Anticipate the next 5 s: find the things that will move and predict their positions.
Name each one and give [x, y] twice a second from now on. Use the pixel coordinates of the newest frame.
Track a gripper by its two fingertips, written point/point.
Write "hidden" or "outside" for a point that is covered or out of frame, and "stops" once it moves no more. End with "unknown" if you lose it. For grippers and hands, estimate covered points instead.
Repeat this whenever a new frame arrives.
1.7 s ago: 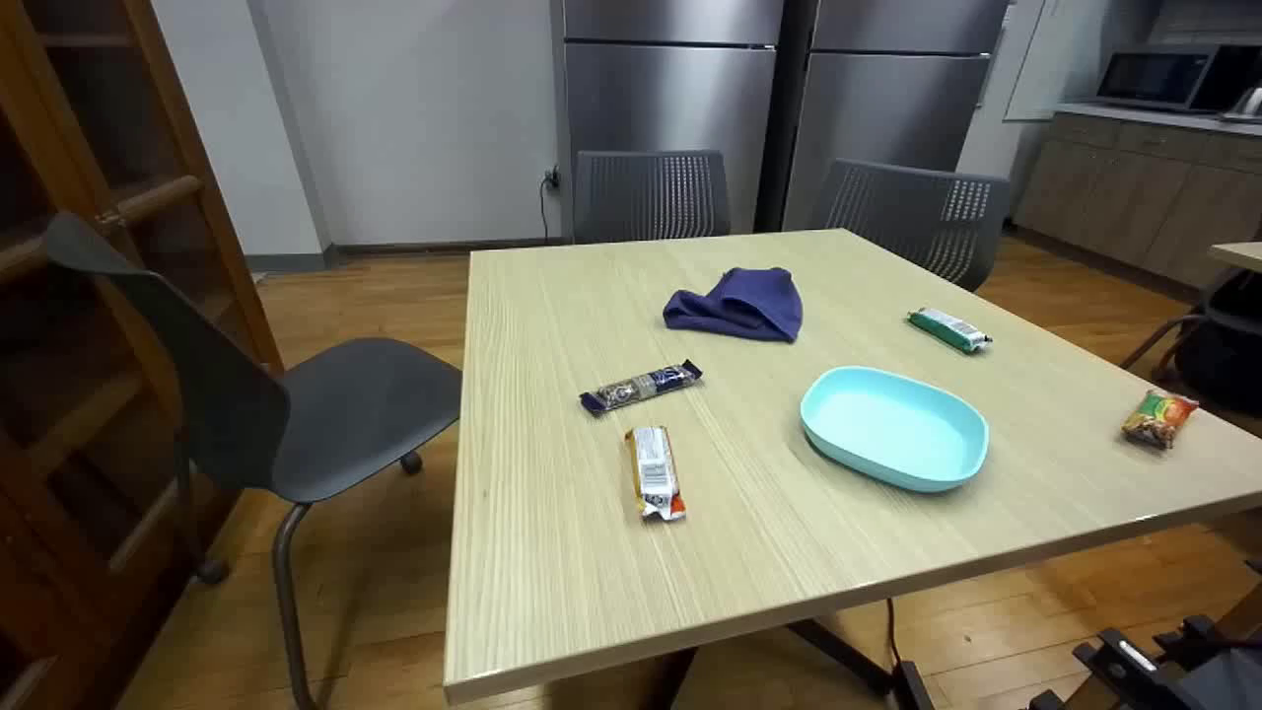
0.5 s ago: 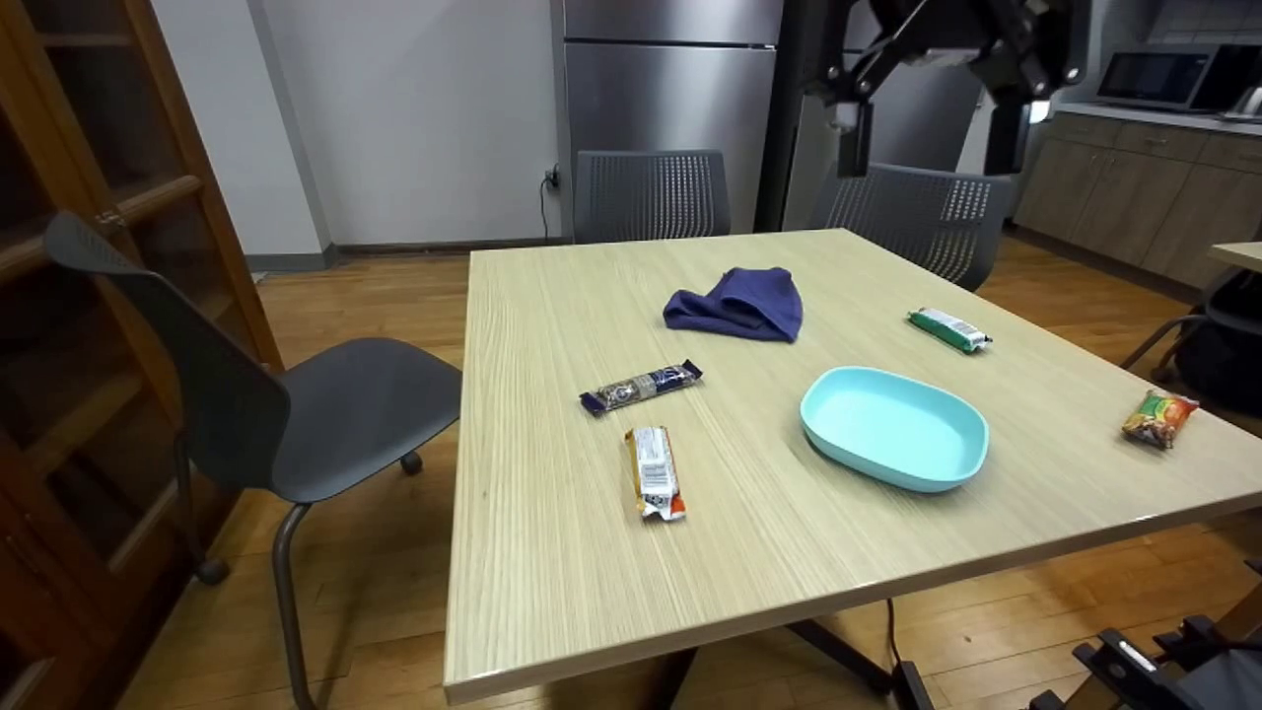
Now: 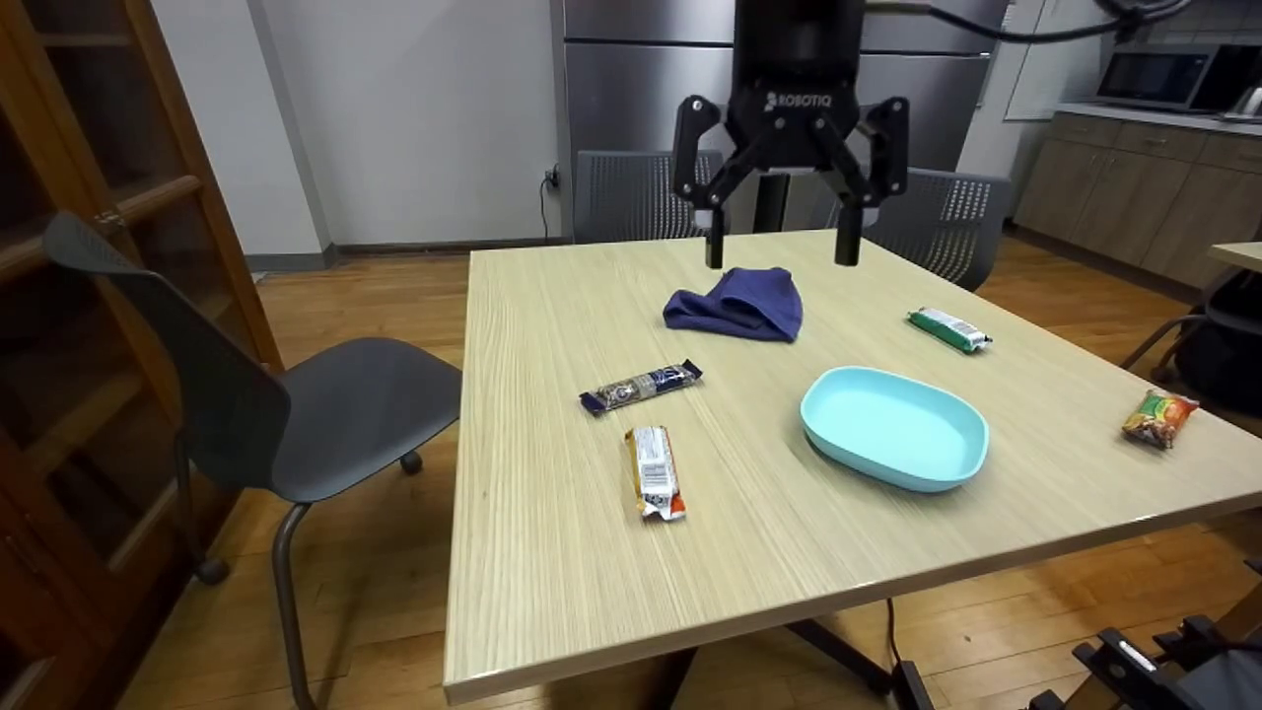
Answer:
orange and white snack bar: [655, 473] [655, 473] [655, 473] [655, 473] [655, 473] [655, 473] [656, 472] [651, 466] [687, 444] [762, 412] [834, 393]
gripper: [840, 260]/[723, 264] [799, 287]/[684, 295] [785, 314]/[675, 322] [748, 396]/[651, 403] [714, 427]/[624, 427] [708, 453]/[623, 457] [696, 470]/[625, 475] [671, 471]/[633, 474] [674, 451]/[636, 455] [757, 413]/[719, 428] [849, 380]/[819, 400]

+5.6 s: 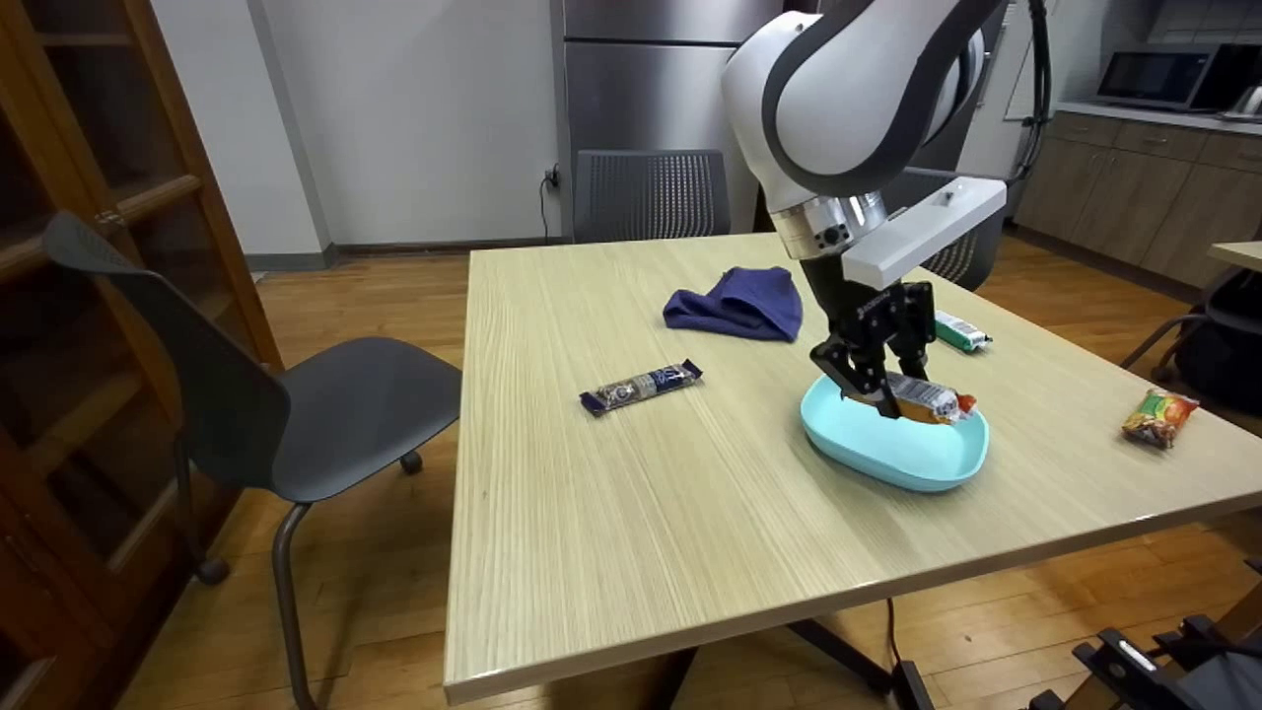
orange and white snack bar: [915, 396] [934, 407] [920, 412] [899, 416] [892, 442] stops
gripper: [916, 391]/[892, 413] [942, 401]/[918, 423] [929, 409]/[905, 430] [905, 411]/[883, 432] [913, 404]/[874, 441] [876, 372]/[816, 405] [819, 348]/[748, 367] [819, 349]/[748, 367] [816, 350]/[745, 368] [750, 349]/[673, 352] [709, 358]/[637, 351]

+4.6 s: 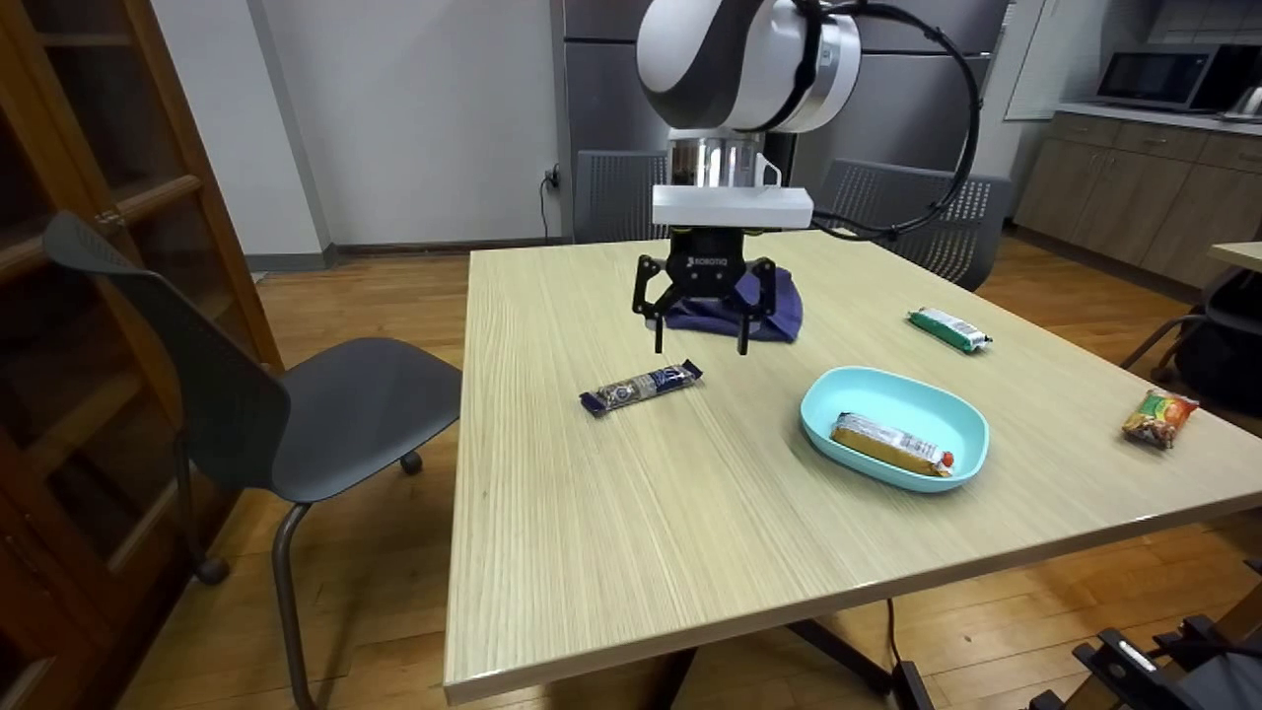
dark blue snack bar: [641, 387] [641, 387] [641, 387] [641, 387] [641, 387] [641, 387] [641, 387] [639, 389] [636, 387] [633, 375] [685, 354]
gripper: [739, 350]/[663, 351] [702, 360]/[632, 352] [656, 401]/[588, 387] [639, 413]/[572, 397] [645, 412]/[579, 396] [677, 380]/[618, 363] [681, 384]/[625, 365] [670, 388]/[630, 374] [654, 387]/[639, 382] [648, 378]/[638, 374] [697, 354]/[685, 351]

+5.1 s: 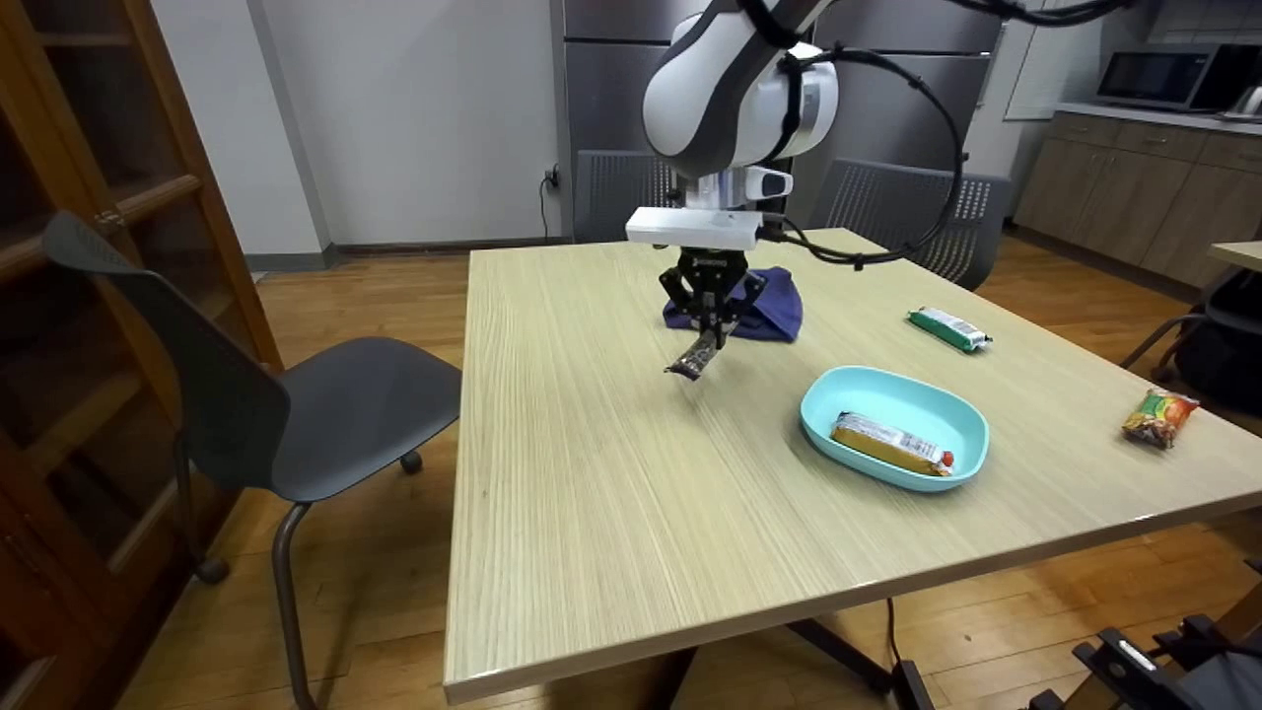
dark blue snack bar: [702, 347] [770, 352] [838, 354] [885, 357] [896, 372] [901, 389] [905, 405] [910, 421] stops
gripper: [717, 346]/[706, 345] [779, 349]/[766, 350] [841, 350]/[828, 353] [885, 346]/[874, 351] [886, 358]/[878, 365] [895, 393]/[890, 400] [901, 404]/[893, 419] [916, 365]/[885, 399] [947, 311]/[897, 333] [956, 300]/[902, 317] [956, 301]/[902, 318]

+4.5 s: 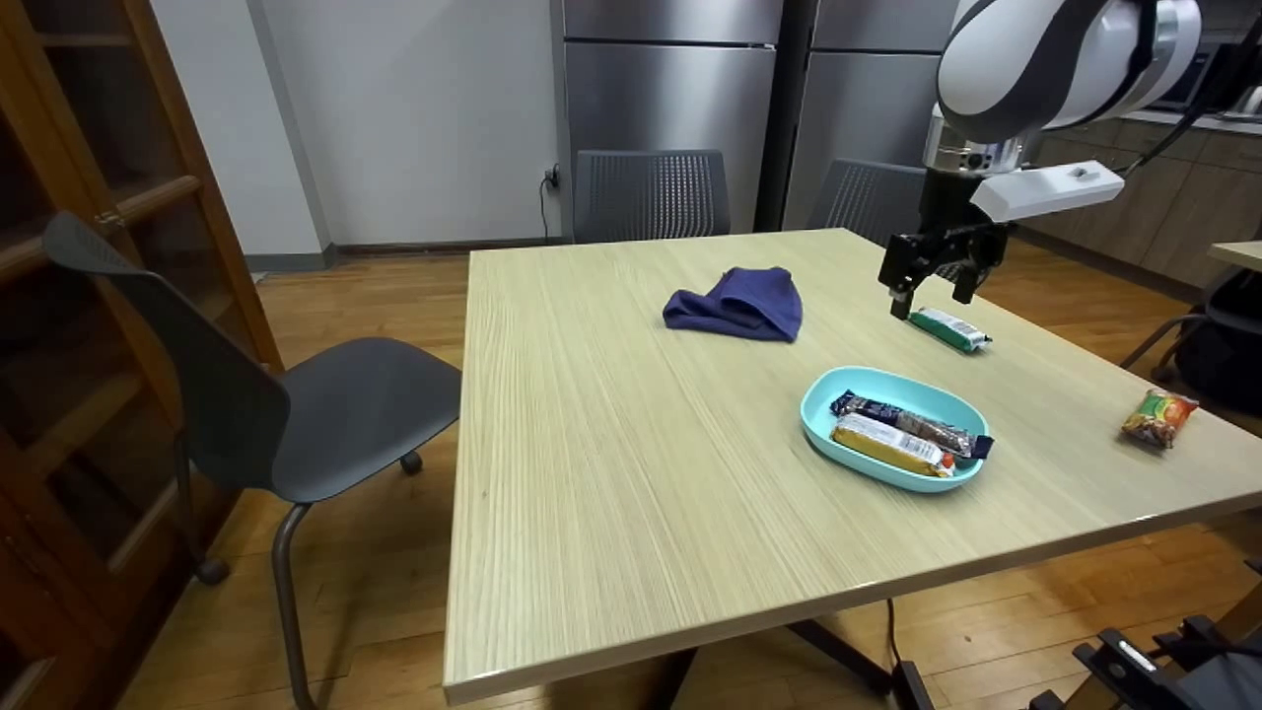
green and white snack bar: [949, 329] [949, 329] [949, 329] [949, 329] [949, 329] [949, 329] [949, 329] [949, 329] [945, 325] [937, 314] [928, 302]
gripper: [956, 300]/[902, 317] [956, 301]/[902, 318] [969, 280]/[909, 285] [977, 283]/[919, 287] [977, 295]/[922, 301] [985, 303]/[933, 313] [984, 317]/[935, 327] [982, 320]/[933, 330] [968, 326]/[940, 332] [949, 317]/[932, 321] [939, 293]/[923, 297]

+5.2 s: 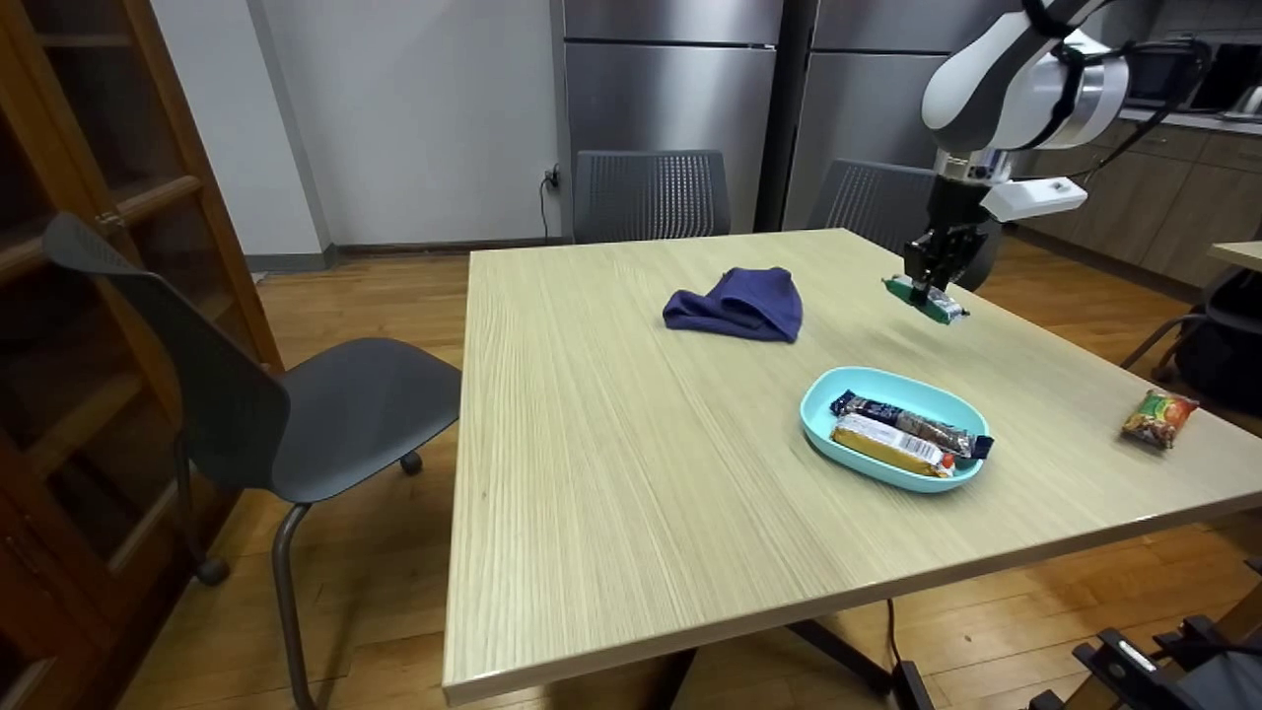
green and white snack bar: [925, 298] [921, 325] [917, 351] [915, 373] [912, 393] [911, 404] stops
gripper: [932, 298]/[918, 302] [932, 319]/[921, 326] [924, 345]/[915, 354] [919, 373]/[911, 384] [922, 381]/[915, 393] [933, 342]/[908, 365] [972, 316]/[925, 331] [1033, 315]/[965, 318] [1049, 318]/[976, 318] [1075, 336]/[999, 332] [1141, 356]/[1057, 349]

